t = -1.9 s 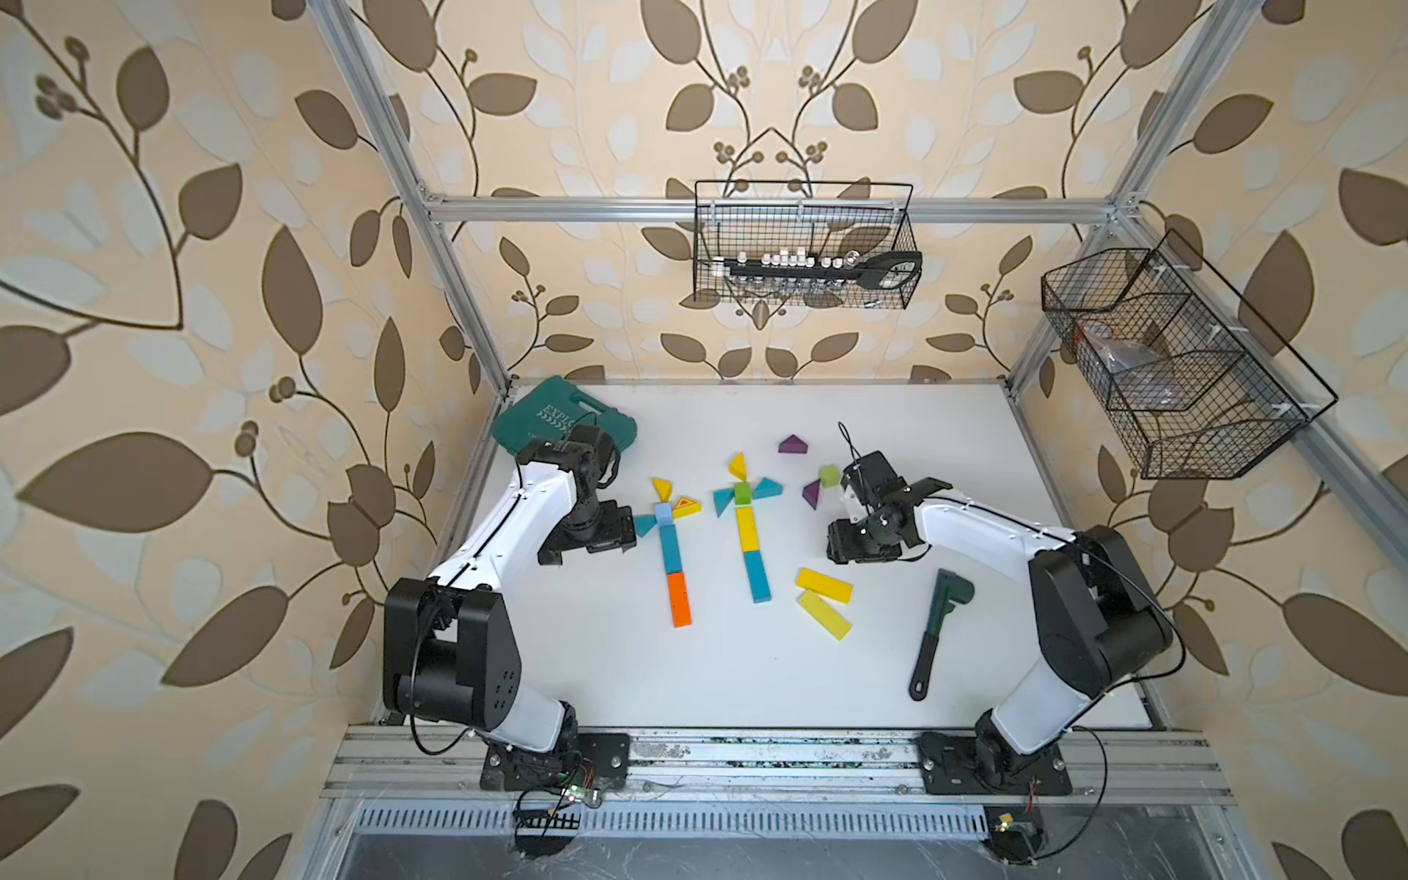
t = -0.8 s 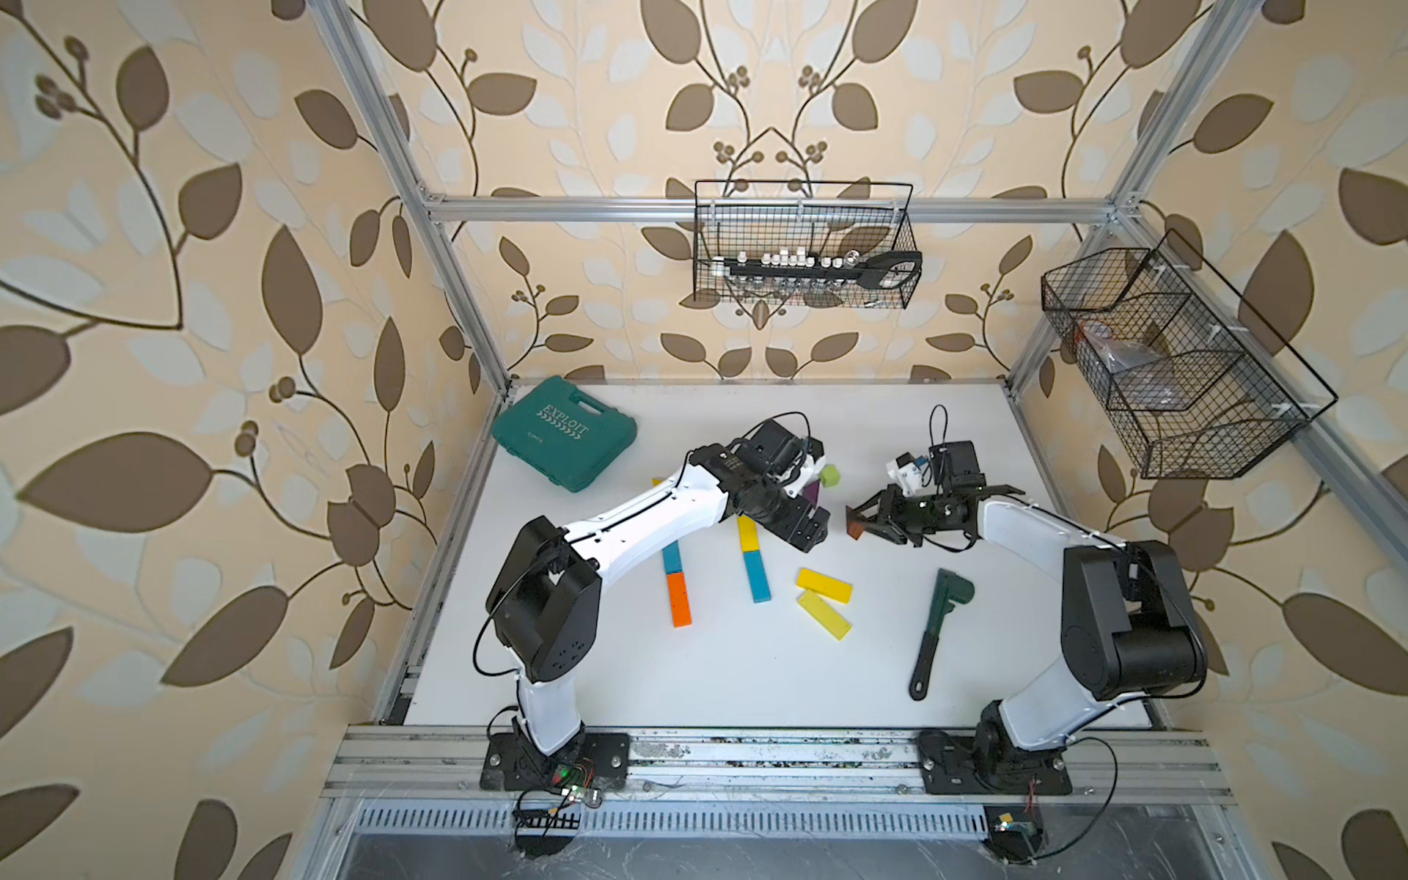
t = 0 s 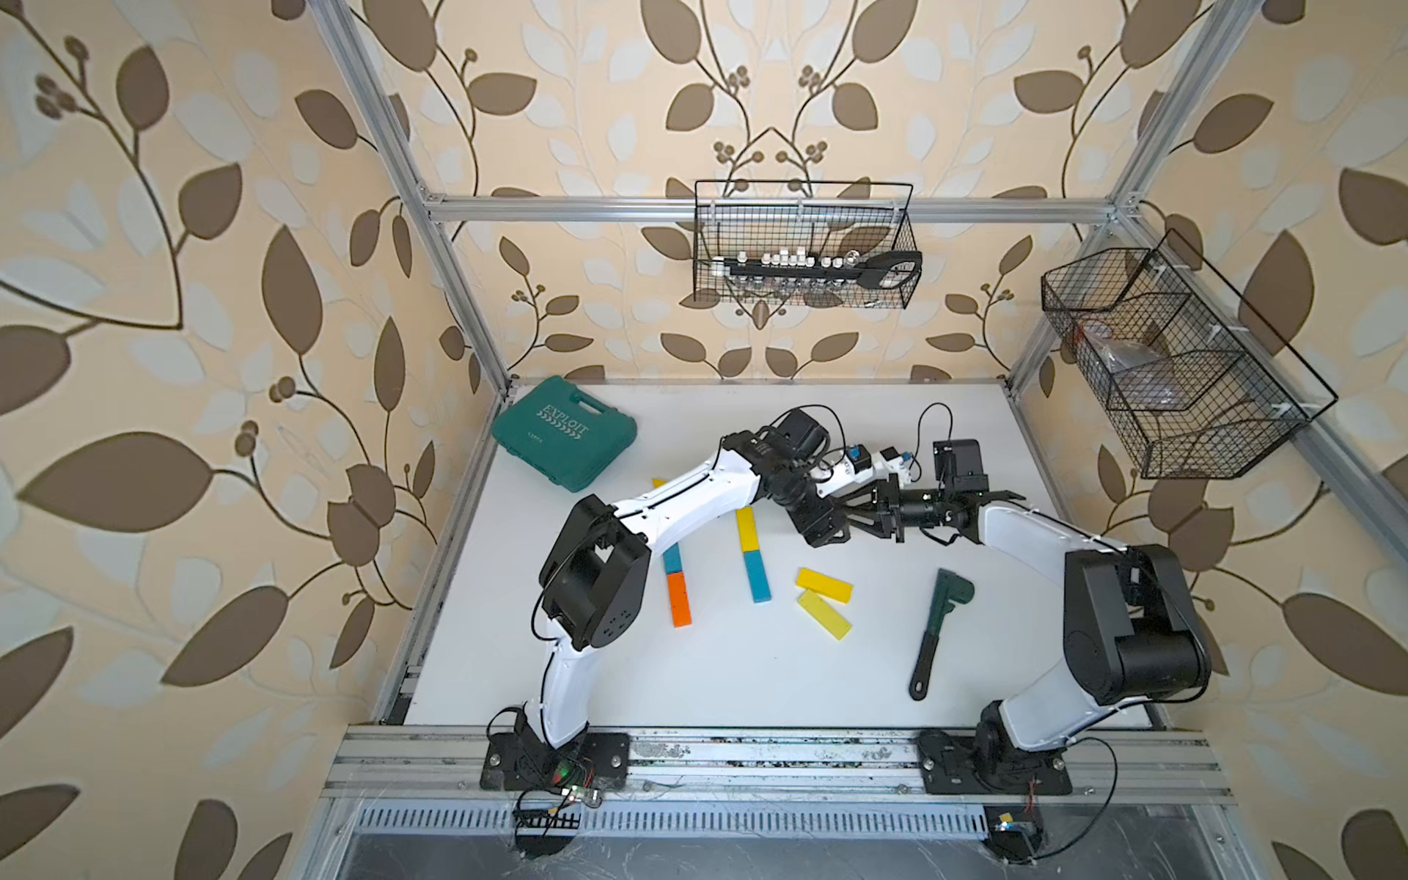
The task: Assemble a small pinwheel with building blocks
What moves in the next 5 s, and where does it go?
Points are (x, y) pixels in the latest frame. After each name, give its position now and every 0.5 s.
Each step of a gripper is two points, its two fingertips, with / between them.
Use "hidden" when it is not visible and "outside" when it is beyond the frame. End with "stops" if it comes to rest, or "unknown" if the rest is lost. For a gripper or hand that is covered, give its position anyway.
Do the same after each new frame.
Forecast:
robot's left gripper: (825, 503)/(847, 538) (835, 504)/(847, 529) (832, 509)/(846, 533) (814, 522)/(832, 543) (786, 528)/(809, 544) (786, 523)/(816, 542) (763, 496)/(813, 519) (594, 486)/(656, 480) (576, 510)/(637, 509) stops
robot's right gripper: (834, 506)/(837, 515) (834, 508)/(836, 517) (834, 513)/(839, 528) (844, 511)/(852, 530) (892, 518)/(909, 535) (898, 532)/(920, 548) (871, 535)/(897, 548) (793, 539)/(829, 528) (789, 535)/(815, 523) (793, 534)/(804, 527) (841, 508)/(850, 499)

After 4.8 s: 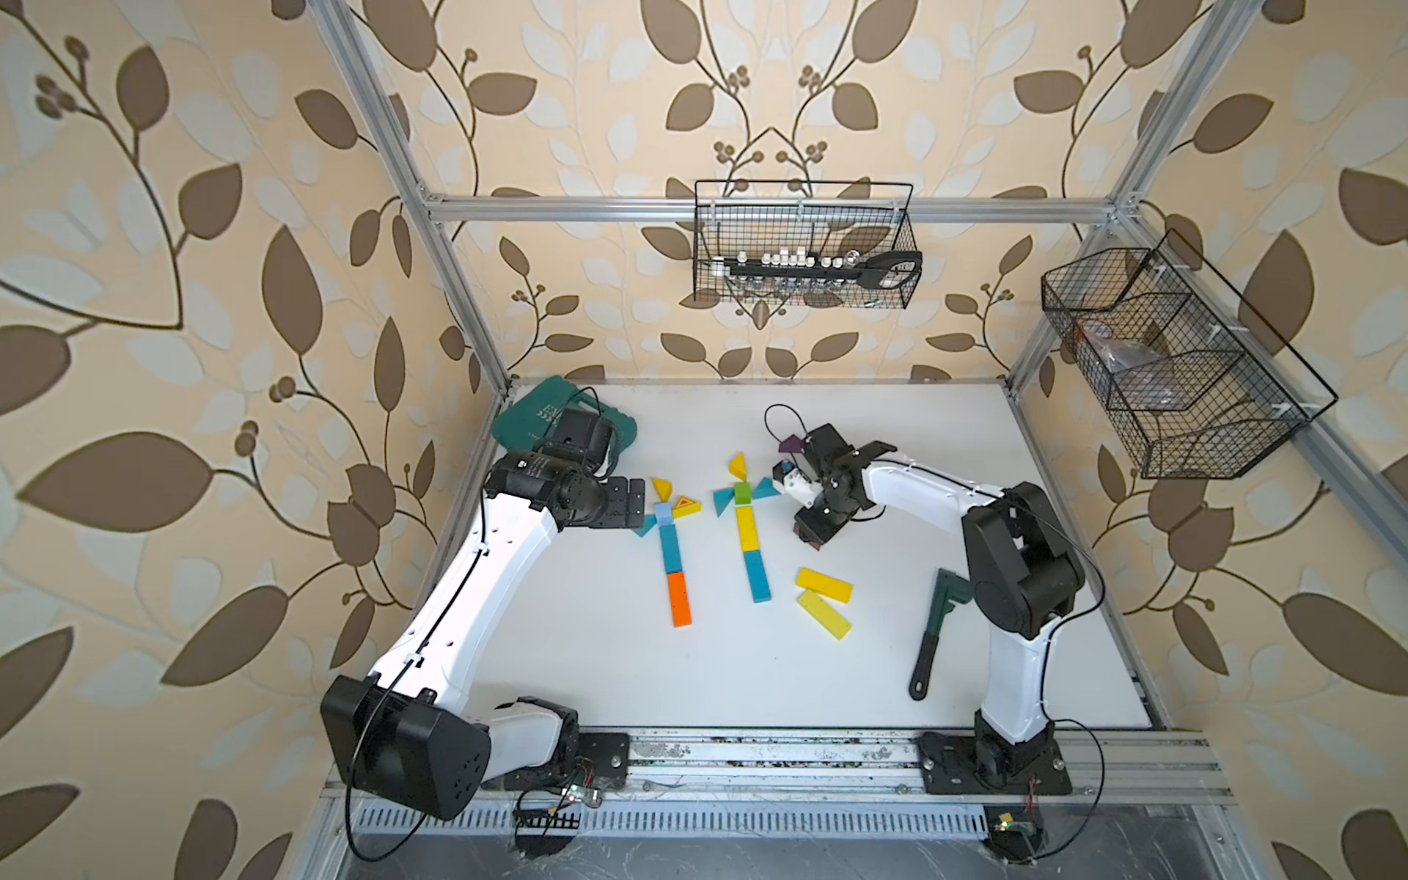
red-brown wedge block: (805, 537) (833, 500) (855, 471) stops
robot's right gripper: (804, 537)/(813, 529) (867, 483)/(875, 474) (852, 472)/(857, 462) (849, 476)/(854, 467) (849, 480)/(855, 463) (841, 445)/(864, 412) (779, 465)/(800, 437) (780, 461)/(800, 436) (784, 449)/(798, 435) (811, 439)/(821, 433) (823, 445)/(834, 440)

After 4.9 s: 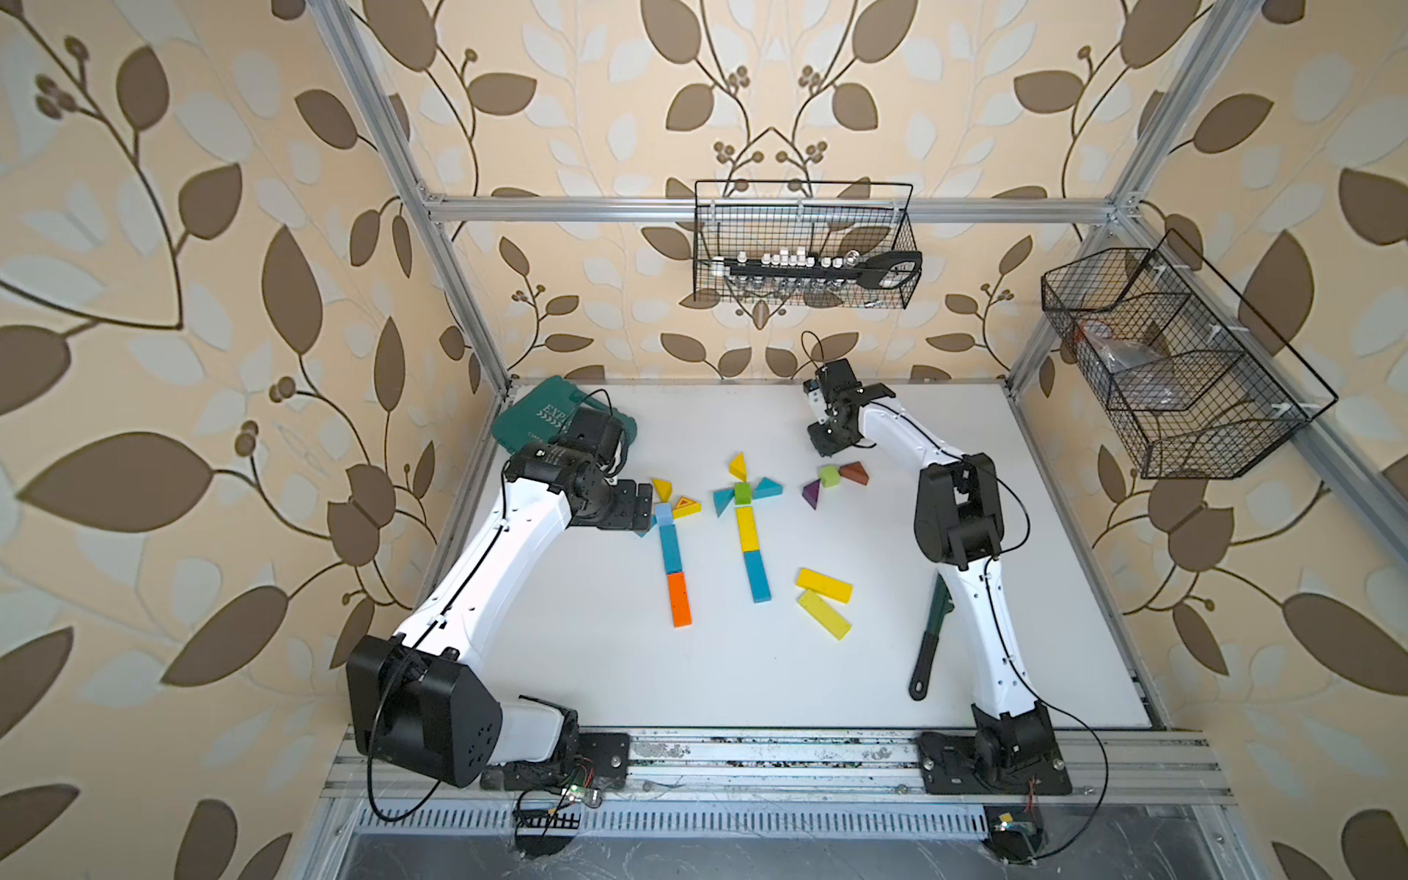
bright yellow bar block: (825, 585) (825, 585) (825, 585) (825, 585) (825, 585) (825, 585) (825, 581) (849, 559) (858, 535) (848, 520) (844, 513)
robot's right gripper: (823, 444)/(835, 439) (818, 449)/(829, 444) (815, 453)/(829, 446) (817, 435)/(841, 425) (814, 575)/(840, 557) (818, 594)/(844, 576) (818, 592)/(838, 578) (855, 557)/(868, 553) (849, 534)/(862, 532) (841, 522)/(853, 519) (838, 516)/(850, 514)

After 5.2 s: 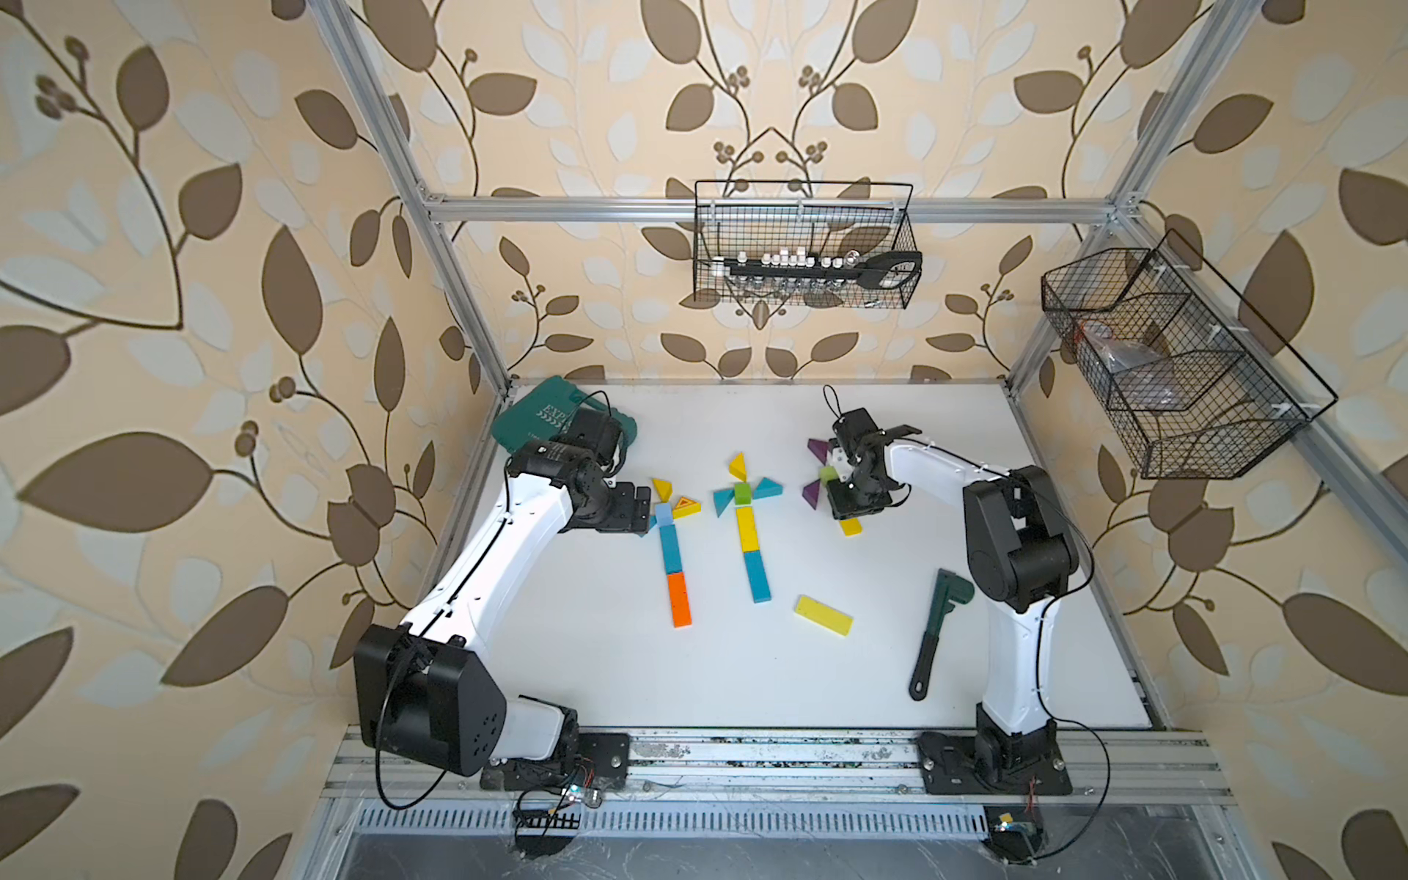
pale yellow bar block: (823, 616) (823, 616) (823, 616) (834, 608) (877, 566) (871, 561) stops
robot's left gripper: (582, 520)/(641, 520) (583, 521)/(641, 521) (581, 521)/(640, 521) (581, 521)/(640, 521) (580, 521)/(639, 520) (580, 520)/(639, 520) (579, 520)/(638, 520) (579, 520)/(638, 520) (579, 521)/(638, 520) (578, 521)/(637, 520) (496, 539)/(555, 518)
robot's right gripper: (835, 516)/(853, 512) (836, 541)/(863, 533) (813, 623)/(837, 605) (820, 614)/(829, 607) (869, 566)/(880, 563) (861, 560)/(873, 558) (857, 558)/(869, 556) (856, 556)/(867, 553) (857, 555)/(869, 553) (852, 542)/(883, 536) (926, 497)/(984, 500)

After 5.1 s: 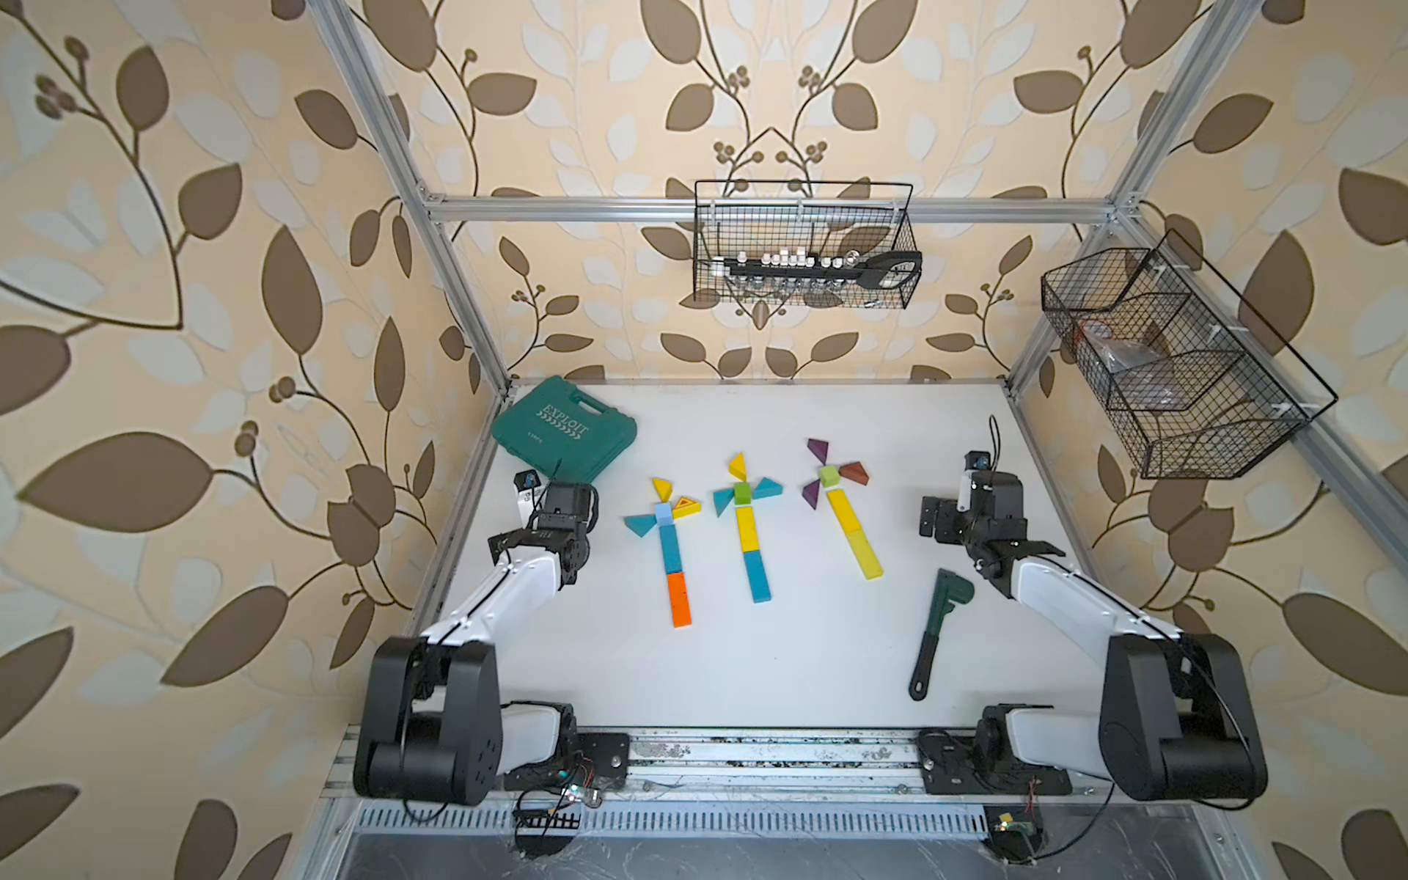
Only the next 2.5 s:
robot's left gripper: (498, 551)/(553, 533) (531, 525)/(581, 512) stops

